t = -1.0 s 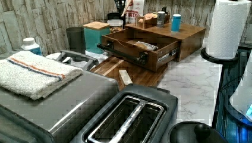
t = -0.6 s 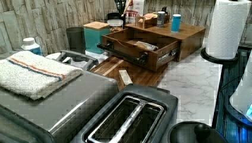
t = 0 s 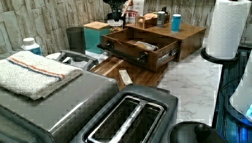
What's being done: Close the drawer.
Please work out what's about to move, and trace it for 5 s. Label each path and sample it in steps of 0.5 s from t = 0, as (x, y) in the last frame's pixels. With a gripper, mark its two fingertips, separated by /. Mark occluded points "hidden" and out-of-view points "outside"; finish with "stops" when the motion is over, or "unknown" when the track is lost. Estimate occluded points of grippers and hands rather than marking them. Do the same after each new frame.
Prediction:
wooden drawer with black handle: (142, 48) (142, 48) (142, 48) (142, 48) (144, 47) (146, 46) (153, 43) (162, 39) stops
black robot gripper: (115, 21)/(118, 21) (112, 33)/(114, 33) (111, 50)/(113, 50) (113, 65)/(116, 64) (116, 64)/(119, 64) (120, 59)/(122, 59) (129, 54)/(131, 54) (139, 49)/(142, 49) (141, 49)/(144, 49) stops

